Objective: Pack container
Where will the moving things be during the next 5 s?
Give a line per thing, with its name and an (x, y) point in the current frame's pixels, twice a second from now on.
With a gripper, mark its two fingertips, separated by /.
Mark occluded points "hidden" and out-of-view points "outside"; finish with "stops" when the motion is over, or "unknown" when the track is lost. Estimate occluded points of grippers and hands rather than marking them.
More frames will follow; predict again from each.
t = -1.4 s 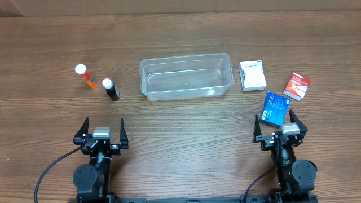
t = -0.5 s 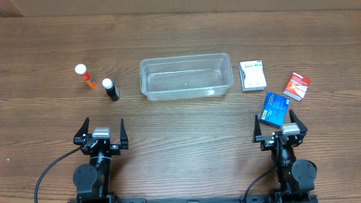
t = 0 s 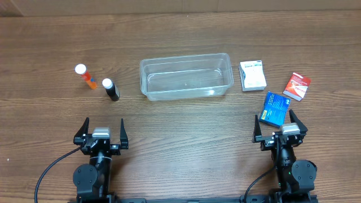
robot's left gripper: (89, 119)/(121, 120) (89, 119)/(121, 120) (85, 118)/(117, 116) (84, 100)/(115, 95) (91, 88)/(118, 81) (104, 85)/(123, 83) (109, 86)/(124, 85) (107, 91)/(122, 90) (110, 91)/(119, 90) (109, 85)/(116, 85) (147, 60)/(154, 61)
robot's right gripper: (257, 116)/(289, 111) (257, 116)/(288, 112) (262, 109)/(292, 109) (253, 93)/(282, 96) (265, 94)/(293, 102) stops

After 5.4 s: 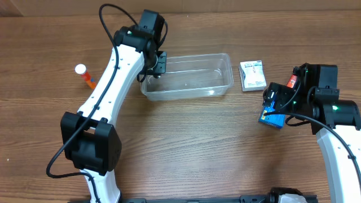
dark bottle with white cap: (152, 69) (150, 74) (148, 74) stops
robot's left gripper: (149, 70)/(156, 70) (147, 76)/(153, 76) (142, 73)/(158, 74) (105, 46)/(134, 43) (39, 92)/(77, 75) (71, 83)/(97, 73) (81, 77)/(97, 71) (84, 78)/(96, 74) (87, 79)/(93, 76) (92, 82)/(99, 80) (137, 84)/(145, 84)

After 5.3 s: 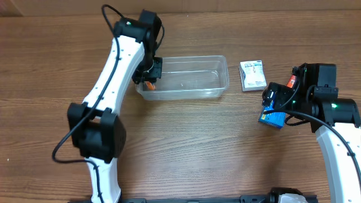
white box: (253, 76) (253, 76) (253, 76) (253, 76) (253, 76) (253, 76) (249, 75) (252, 75) (262, 73) (262, 73) (262, 70)
robot's left gripper: (145, 81)/(152, 81) (138, 83)/(152, 84) (136, 65)/(155, 66) (62, 61)/(101, 49) (72, 103)/(106, 91) stops
robot's right gripper: (264, 95)/(292, 103) (264, 95)/(292, 103) (264, 95)/(292, 104) (280, 50)/(313, 56) (250, 64)/(277, 61) (245, 73)/(270, 69) (242, 83)/(266, 80) (243, 80)/(268, 78) (255, 55)/(283, 54) (253, 72)/(278, 66) (249, 78)/(273, 72)

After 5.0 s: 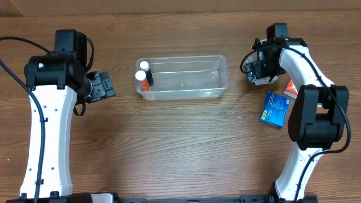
white box: (263, 70) (257, 71) (256, 71) (257, 66) (217, 65) (205, 75) (204, 83) stops
blue box: (275, 109) (275, 109) (275, 109) (275, 109) (275, 109) (275, 109) (275, 109) (275, 109) (275, 109) (275, 109) (271, 100)
robot's right gripper: (249, 78)/(273, 71) (248, 78)/(272, 72) (249, 78)/(267, 74) (250, 79)/(268, 77) (204, 66)/(225, 60) (199, 79)/(219, 76) (197, 82)/(217, 80) (207, 66)/(237, 64) (277, 88)/(304, 102) (265, 105)/(291, 115) (263, 108)/(282, 115)

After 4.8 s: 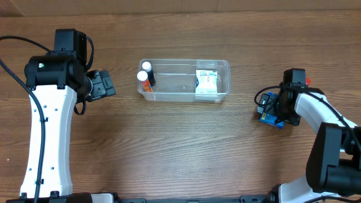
blue box: (275, 109) (265, 81) (228, 67) (182, 74) (183, 81) (184, 86) stops
robot's right gripper: (261, 109)/(285, 118) (263, 111)/(281, 116) (208, 50)/(230, 49) (174, 79)/(192, 78) (171, 80)/(196, 80) (284, 35)/(312, 53) (291, 80)/(313, 95) (287, 84)/(310, 96) (287, 82)/(309, 94) (287, 88)/(304, 97) (257, 57)/(277, 60)

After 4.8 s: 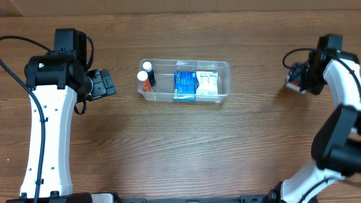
red and white box: (299, 80) hidden hidden hidden (213, 82) (213, 81) hidden hidden (213, 80) stops
robot's right gripper: (288, 78)/(305, 87) (194, 75)/(215, 73) (197, 83)/(217, 82) (202, 86)/(222, 85) (205, 88)/(227, 87) (203, 81)/(230, 80) (227, 88)/(227, 88) (218, 100)/(218, 100) (215, 86)/(215, 86) (234, 74)/(235, 74) (218, 70)/(219, 70)

